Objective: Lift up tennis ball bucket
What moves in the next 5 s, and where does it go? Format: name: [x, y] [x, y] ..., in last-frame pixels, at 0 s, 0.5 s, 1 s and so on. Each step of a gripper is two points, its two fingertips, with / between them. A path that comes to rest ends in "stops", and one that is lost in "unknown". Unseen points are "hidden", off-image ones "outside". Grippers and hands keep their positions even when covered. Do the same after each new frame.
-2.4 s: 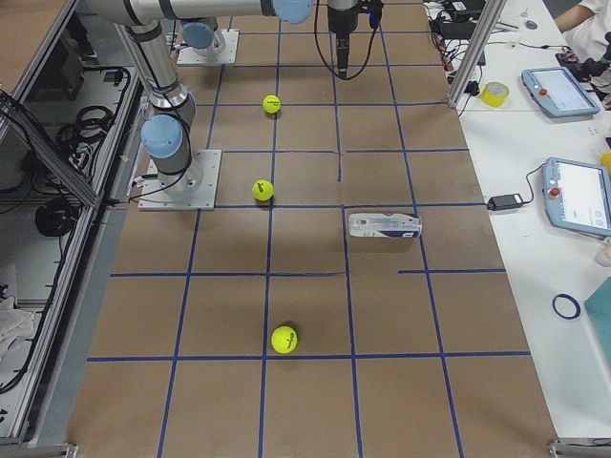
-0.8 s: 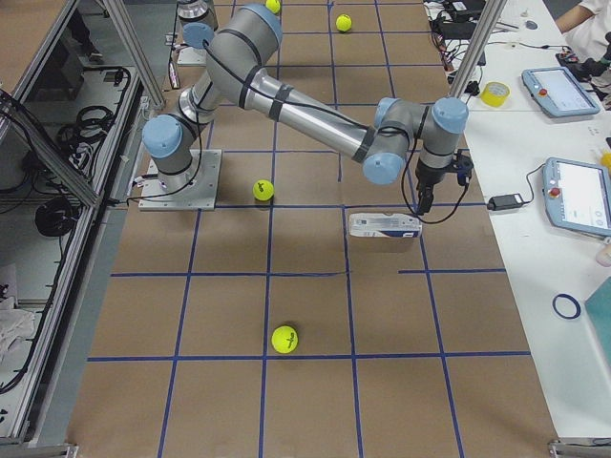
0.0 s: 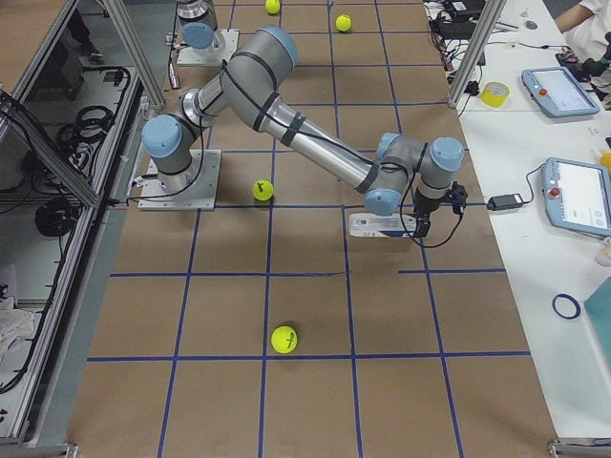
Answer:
clear tennis ball can: [385, 225] [387, 224] [389, 222] [392, 192] [396, 135] [377, 99] [361, 80] [355, 79] [350, 80] stops
robot's right gripper: [417, 213]/[417, 237] [416, 218]/[420, 241] [417, 218]/[421, 238] [428, 180]/[438, 198] [410, 113]/[428, 121] [378, 72]/[398, 73] [350, 62]/[368, 60] [344, 62]/[361, 58] [339, 64]/[356, 60] [335, 59]/[355, 55] [344, 56]/[366, 52]

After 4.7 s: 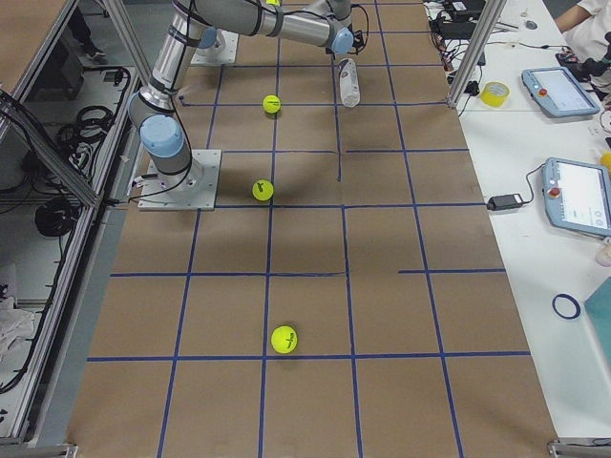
clear tennis ball can: [349, 82] [348, 82] [347, 82] [347, 82] [347, 82] [347, 82] [347, 82] [347, 82] [349, 79] [361, 63] [368, 53]
robot's left gripper: outside outside outside [344, 16]/[348, 22] [350, 46]/[355, 48] [349, 62]/[355, 62] [347, 68]/[355, 66] [345, 69]/[354, 67] [351, 68]/[354, 67] [372, 47]/[374, 47] [387, 27]/[387, 27]
robot's right gripper: [337, 58]/[357, 54] [353, 56]/[376, 54] [366, 65]/[391, 71] [359, 62]/[378, 77] [339, 43]/[344, 64] [334, 38]/[332, 59] [334, 45]/[332, 64] stops

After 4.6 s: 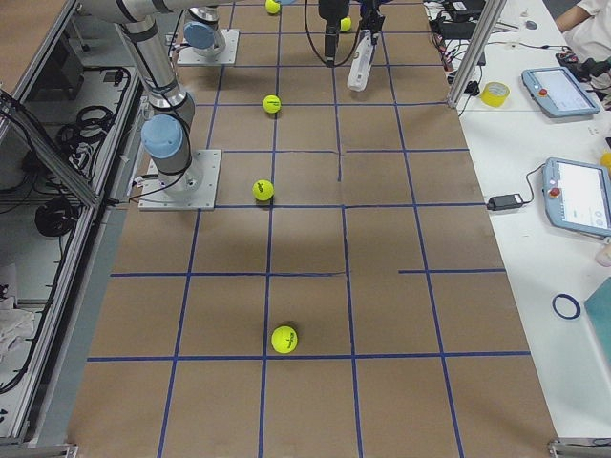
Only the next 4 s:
clear tennis ball can: [363, 60] [369, 52] [376, 43] [375, 49] [373, 55] stops
robot's left gripper: [376, 42]/[377, 42] [388, 26]/[388, 26] [385, 31]/[385, 31] [380, 44]/[380, 45] [378, 45]/[378, 49] [376, 26]/[378, 38] outside outside outside

